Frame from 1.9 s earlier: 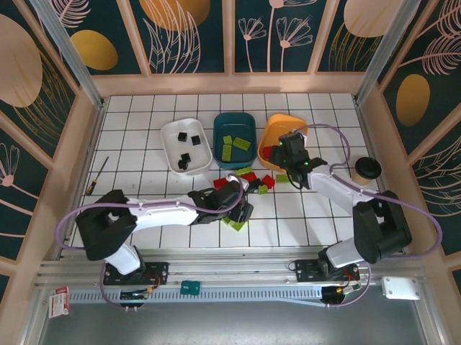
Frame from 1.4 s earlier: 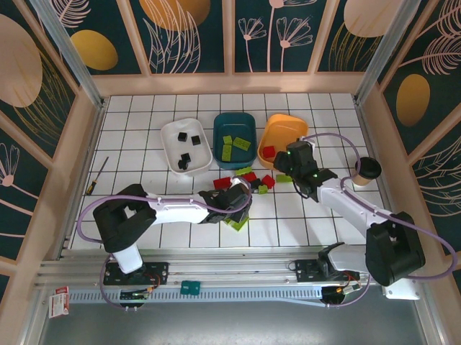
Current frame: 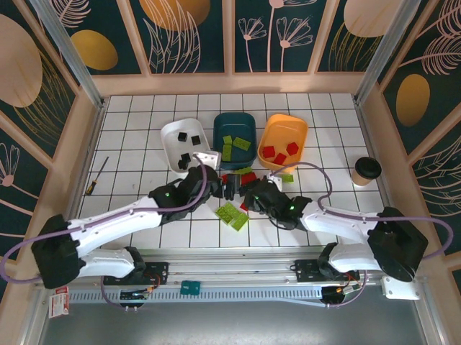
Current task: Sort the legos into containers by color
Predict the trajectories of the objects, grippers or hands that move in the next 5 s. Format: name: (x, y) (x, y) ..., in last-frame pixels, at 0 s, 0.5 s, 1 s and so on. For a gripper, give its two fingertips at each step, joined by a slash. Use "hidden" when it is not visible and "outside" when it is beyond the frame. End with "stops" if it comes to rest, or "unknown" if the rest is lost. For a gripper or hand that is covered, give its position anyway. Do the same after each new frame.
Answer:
red lego brick: (246, 206) hidden hidden hidden hidden (279, 148) stops
robot's left gripper: (210, 170)/(236, 175) (191, 180)/(217, 183) (190, 182)/(215, 185) (189, 185)/(215, 187) (191, 190)/(216, 192) (207, 208)/(229, 215) (199, 212)/(217, 215) (166, 191)/(191, 186) (161, 196)/(187, 192) (168, 200)/(193, 198) (189, 205)/(213, 208)
robot's right gripper: (250, 198)/(266, 201) (239, 198)/(256, 204) (251, 201)/(258, 204) (278, 158)/(284, 161) (274, 137)/(289, 144) (263, 165)/(280, 169) (243, 192)/(260, 191) (204, 213)/(220, 206) (206, 212)/(213, 209) (219, 147)/(226, 147) (222, 136)/(237, 137)

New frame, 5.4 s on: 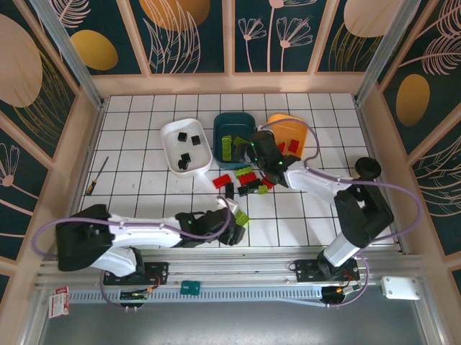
long green lego brick: (240, 221) hidden (243, 211) (240, 191) (236, 167) (233, 144) (233, 139) (233, 139) (233, 139) hidden (233, 139)
long green lego brick: (233, 209) (233, 209) hidden hidden hidden (233, 209) hidden hidden hidden hidden (244, 154)
robot's left gripper: (222, 219)/(240, 229) (235, 220)/(247, 228) (238, 219)/(244, 224) (188, 165)/(195, 164) (193, 149)/(198, 147) (221, 138)/(227, 137) (222, 133)/(244, 131) (202, 130)/(227, 128) (174, 182)/(197, 177) (171, 199)/(192, 193) (174, 200)/(195, 195)
robot's right gripper: (241, 149)/(257, 151) (253, 156)/(268, 159) (258, 156)/(273, 160) (253, 165)/(269, 168) (234, 205)/(250, 202) (234, 213)/(250, 209) (233, 205)/(253, 202) (229, 202)/(249, 199) (220, 206)/(234, 203) (229, 144)/(243, 145) (226, 140)/(247, 142)

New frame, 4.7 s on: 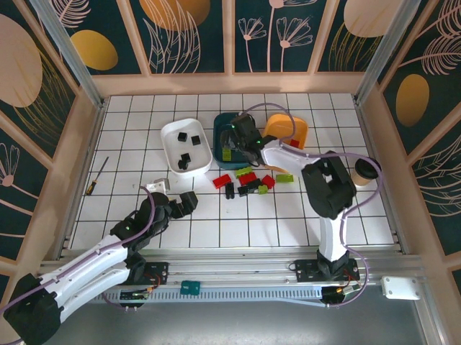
small black lego brick: (230, 195) (230, 195) hidden hidden hidden hidden hidden hidden (187, 147) stops
robot's left gripper: (172, 200)/(193, 194) (180, 196)/(200, 192) (219, 184)/(235, 185) (222, 192)/(235, 194) (218, 185)/(225, 185) (182, 149)/(189, 146) (175, 141)/(190, 134) (174, 144)/(195, 137) (164, 172)/(183, 165) (163, 176)/(182, 169) (164, 178)/(183, 171)
robot's right gripper: (226, 138)/(244, 140) (233, 141)/(255, 144) (257, 162)/(277, 167) (260, 164)/(281, 170) (262, 164)/(283, 171) (260, 169)/(281, 175) (256, 186)/(277, 189) (268, 181)/(284, 186) (264, 174)/(280, 183) (267, 176)/(276, 183) (274, 183)/(285, 191)

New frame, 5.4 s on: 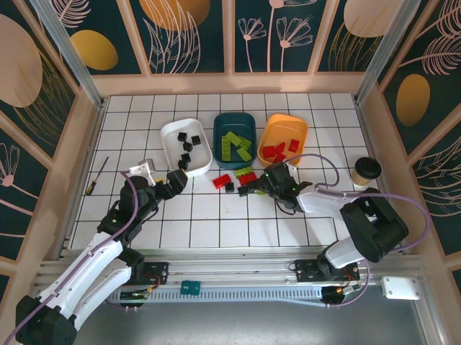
small green lego brick: (261, 190) (261, 190) (261, 190) (261, 190) hidden hidden hidden hidden (232, 152) stops
robot's left gripper: (164, 179)/(183, 172) (164, 180)/(183, 172) (165, 182)/(184, 174) (170, 186)/(189, 180) (170, 189)/(190, 184) (170, 191)/(190, 185) (171, 192)/(191, 186) (173, 193)/(193, 187) (185, 193)/(206, 190) (207, 181)/(224, 181) (210, 179)/(221, 178)
robot's right gripper: (264, 182)/(279, 189) (268, 183)/(275, 185) (279, 158)/(286, 160) (275, 142)/(290, 147) (254, 173)/(272, 175) (257, 187)/(272, 188) (263, 189)/(271, 190) (234, 149)/(241, 149) (224, 145)/(242, 146) (246, 168)/(264, 170) (254, 169)/(272, 171)

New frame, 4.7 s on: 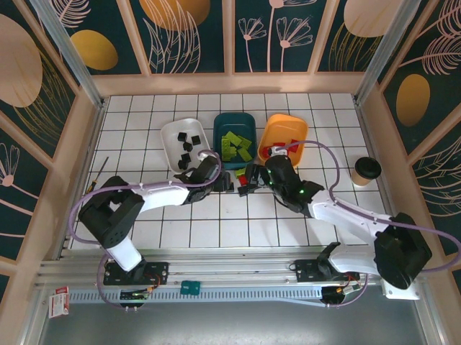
long red lego brick: hidden (215, 188) (206, 198) hidden hidden (262, 151) hidden (272, 141) stops
robot's left gripper: (210, 178)/(225, 178) (204, 184)/(214, 183) (192, 200)/(213, 199) (196, 195)/(214, 198) (205, 198)/(211, 200) (256, 152)/(262, 153) (266, 138)/(274, 138) (261, 131)/(282, 132) (227, 154)/(249, 155) (210, 171)/(232, 171) (204, 175)/(227, 174)
robot's right gripper: (250, 168)/(268, 170) (255, 169)/(273, 171) (255, 171)/(273, 172) (256, 169)/(274, 171) (262, 167)/(280, 170) (279, 169)/(297, 176) (281, 171)/(299, 179) (281, 180)/(303, 188) (277, 182)/(299, 188) (277, 178)/(297, 183) (274, 179)/(289, 181)

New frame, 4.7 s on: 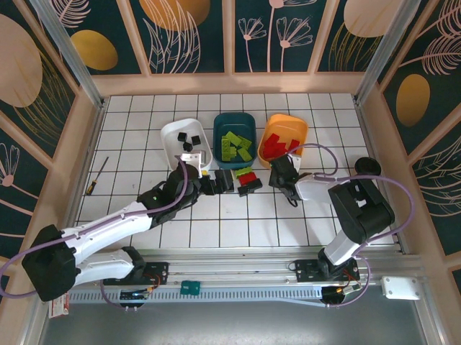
robot's left gripper: (207, 172)/(229, 172) (198, 176)/(221, 174) (186, 187)/(209, 185) (192, 192)/(213, 191) (222, 188)/(236, 190) (222, 187)/(234, 188) (222, 184)/(228, 184) (180, 156)/(186, 154) (176, 146)/(194, 139) (174, 174)/(194, 167) (171, 182)/(191, 175)
robot's right gripper: (278, 177)/(295, 180) (263, 185)/(278, 185) (234, 150)/(249, 150) (230, 140)/(250, 141) (251, 157)/(271, 160) (257, 161)/(278, 165) (259, 162)/(279, 166) (257, 168)/(278, 171) (252, 187)/(271, 188) (248, 191)/(261, 191) (247, 188)/(253, 189)

